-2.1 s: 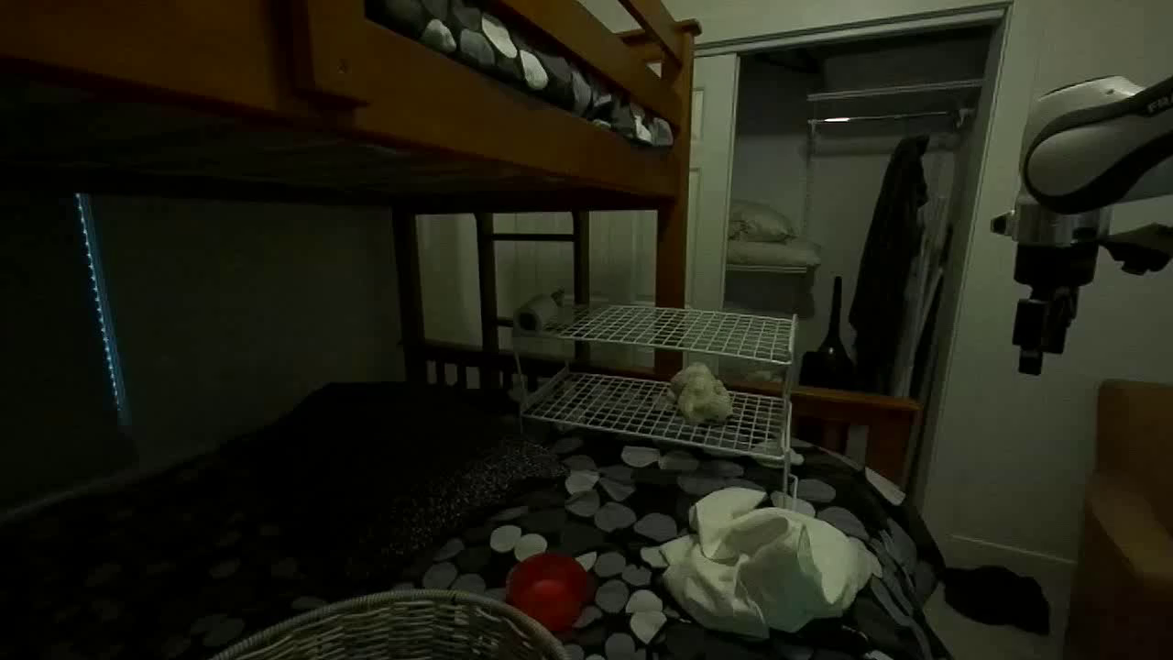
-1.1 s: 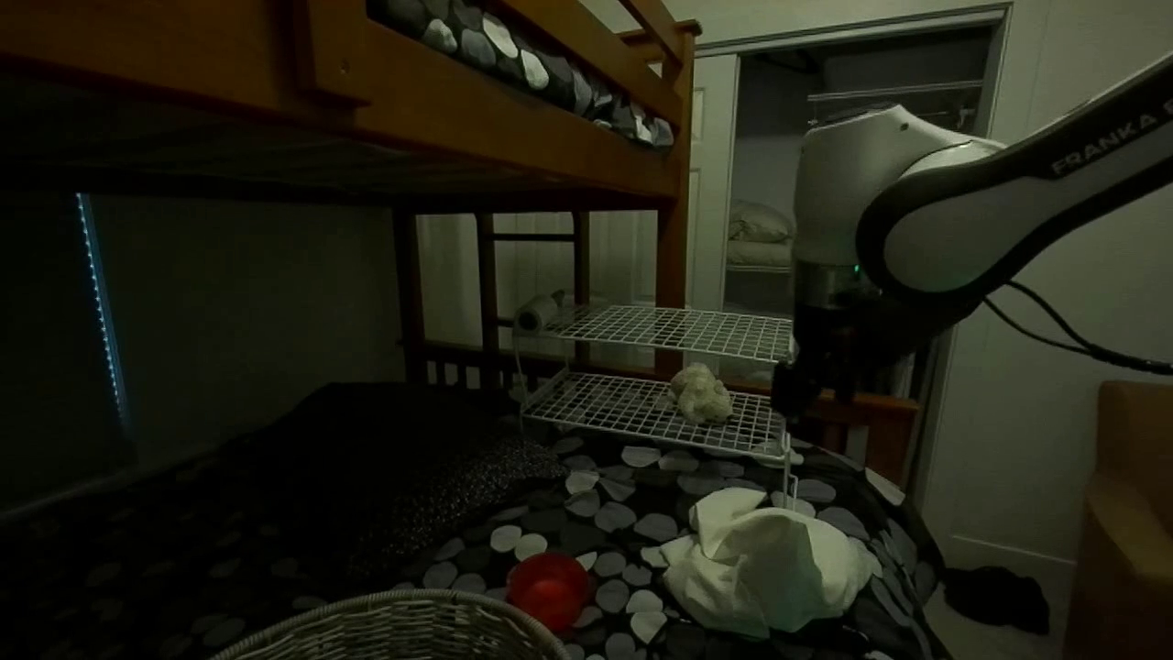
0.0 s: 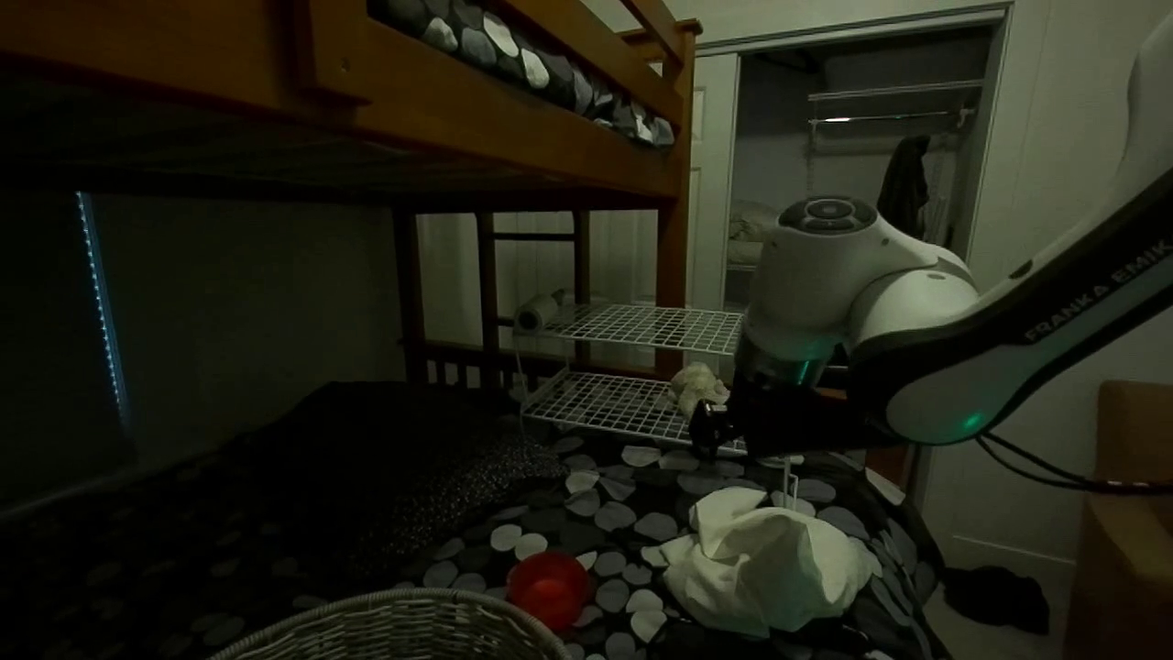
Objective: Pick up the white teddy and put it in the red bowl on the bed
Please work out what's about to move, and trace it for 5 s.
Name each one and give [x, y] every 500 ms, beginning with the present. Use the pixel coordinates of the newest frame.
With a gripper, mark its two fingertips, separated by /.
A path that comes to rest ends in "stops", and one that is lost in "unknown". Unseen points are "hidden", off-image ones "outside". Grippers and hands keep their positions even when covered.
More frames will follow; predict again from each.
gripper: [775, 451]/[711, 458] [757, 429]/[700, 434] [753, 425]/[696, 427] [717, 462]/[662, 447] [707, 426]/[660, 414] [721, 400]/[677, 391] [735, 411]/[691, 403] [739, 414]/[697, 405] [721, 399]/[684, 392] [710, 399]/[695, 397] [689, 401]/[681, 399]

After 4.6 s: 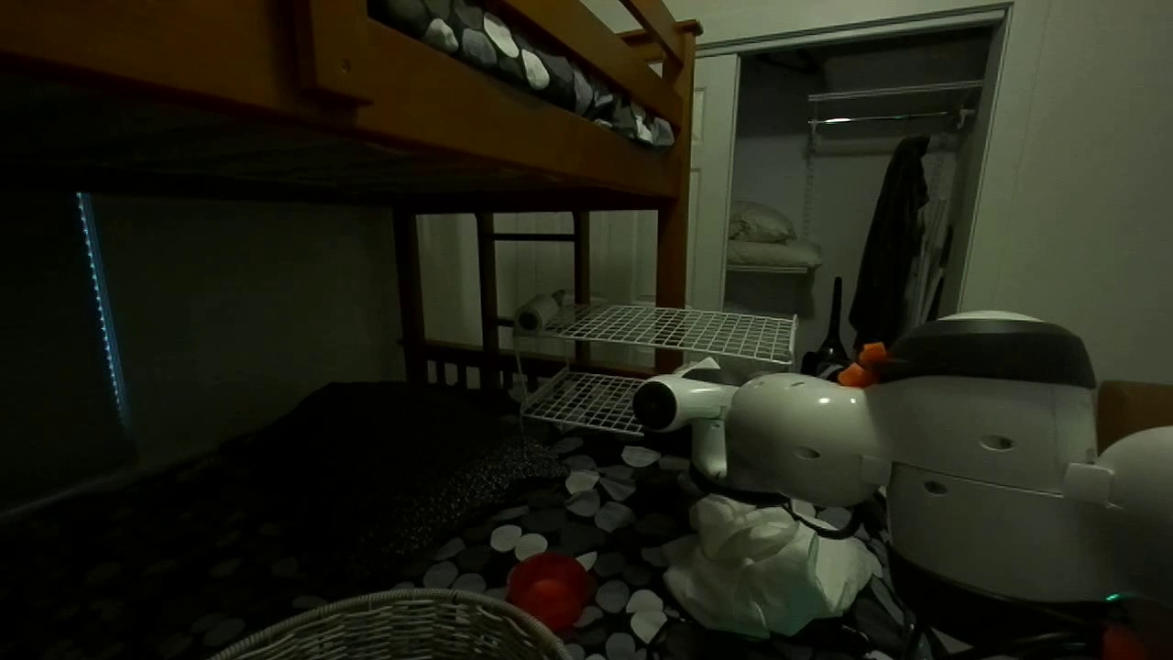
white teddy bear: hidden hidden hidden [580, 452] [600, 481] [608, 508] [575, 530] [564, 553] [571, 578] [559, 578] [546, 576]
gripper: [708, 399]/[696, 397] [676, 402]/[668, 400] [605, 409]/[596, 407] [629, 446]/[620, 445] [669, 464]/[660, 464] [643, 499]/[634, 500] [620, 496]/[610, 496] [602, 530]/[592, 531] [612, 562]/[602, 563] [581, 547]/[571, 547] [582, 573]/[572, 573]

